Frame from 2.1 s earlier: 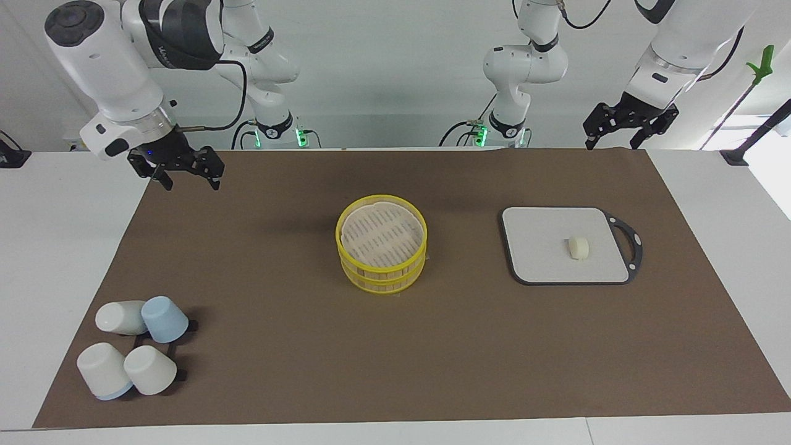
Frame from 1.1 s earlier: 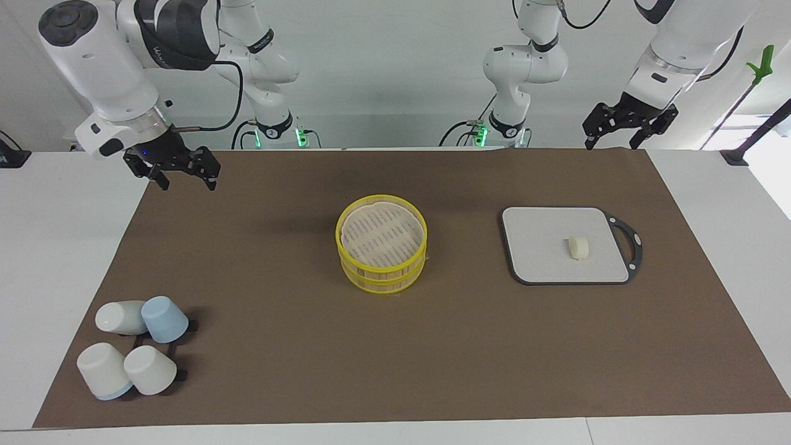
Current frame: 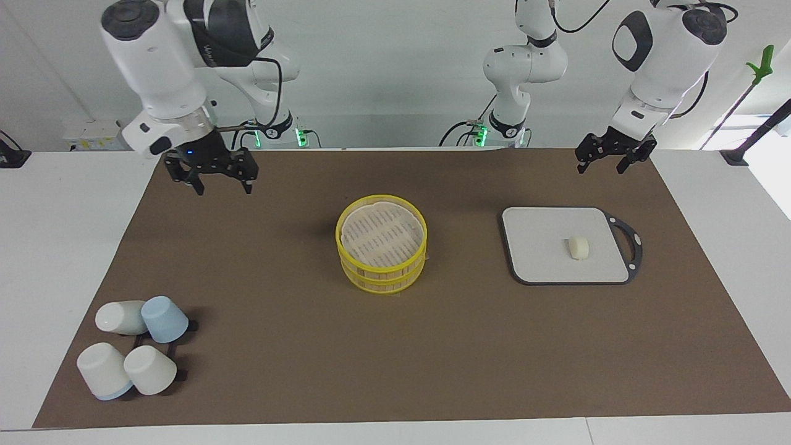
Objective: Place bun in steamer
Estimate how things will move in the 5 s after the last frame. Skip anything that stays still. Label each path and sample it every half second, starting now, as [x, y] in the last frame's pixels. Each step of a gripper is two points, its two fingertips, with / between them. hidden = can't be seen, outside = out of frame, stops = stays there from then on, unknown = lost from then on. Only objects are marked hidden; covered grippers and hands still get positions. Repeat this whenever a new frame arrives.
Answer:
yellow-rimmed bamboo steamer lid: [382, 236] [382, 236] [382, 236] [382, 236] [382, 236] [382, 236] [382, 236] [362, 247] [302, 272] [250, 289] [248, 284]
robot's left gripper: [577, 181]/[612, 181] [573, 206]/[608, 207] [575, 227]/[608, 227] [570, 236]/[603, 236] [568, 245]/[601, 245] [562, 251]/[594, 252] [563, 251]/[594, 252] [564, 250]/[592, 251] [569, 251]/[585, 252] [573, 251]/[584, 252] [564, 249]/[575, 249]
robot's right gripper: [268, 202]/[311, 200] [350, 205]/[388, 206] [389, 222]/[426, 223] [403, 229]/[437, 230] [412, 232]/[442, 232] [413, 236]/[438, 236] [424, 240]/[427, 240] [404, 252]/[408, 252] [353, 270]/[357, 270] [303, 283]/[307, 283] [301, 278]/[305, 277]

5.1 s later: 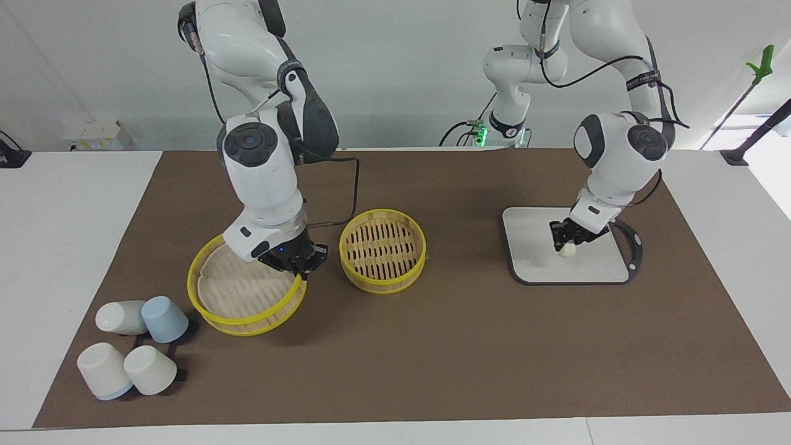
yellow-rimmed bamboo steamer lid: [247, 283] [245, 278] [246, 274] [246, 274] [245, 274] [246, 274] [274, 267] [333, 244] [374, 227] [378, 232] [378, 235]
small white bun: [567, 246] [505, 243] [444, 239] [409, 240] [385, 241] [384, 241] [384, 241] [384, 241] hidden hidden hidden
robot's left gripper: [558, 249]/[569, 249] [488, 249]/[498, 246] [426, 240]/[436, 239] [382, 238]/[392, 238] [373, 244]/[392, 244] [369, 242]/[401, 242] [402, 234]/[436, 231] [462, 241]/[496, 236] [535, 231]/[569, 230] [572, 217]/[606, 218] [583, 198]/[619, 199]
robot's right gripper: [299, 277]/[303, 277] [296, 274]/[299, 274] [298, 271]/[301, 271] [295, 271]/[299, 271] [296, 271]/[299, 271] [294, 271]/[298, 271] [317, 268]/[320, 268] [395, 232]/[398, 232] [418, 226]/[422, 226] [422, 228]/[425, 228] [418, 233]/[421, 233]

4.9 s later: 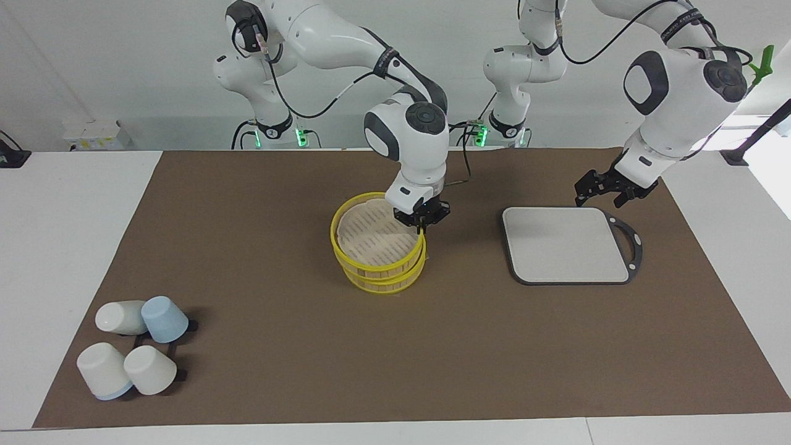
robot's left gripper: [581, 201]/[618, 202] [591, 178]/[629, 178] [601, 160]/[641, 160] [604, 156]/[645, 156] [607, 162]/[647, 161] [610, 163]/[652, 163] [603, 162]/[645, 164] stops
robot's right gripper: [418, 233]/[422, 233] [422, 232]/[425, 232] [424, 232]/[427, 231] [424, 235]/[427, 235] [418, 234]/[440, 231] [378, 237]/[417, 232] [308, 231]/[350, 224] [235, 210]/[280, 205] [204, 190]/[249, 187] [190, 182]/[235, 180] [182, 182]/[226, 181]

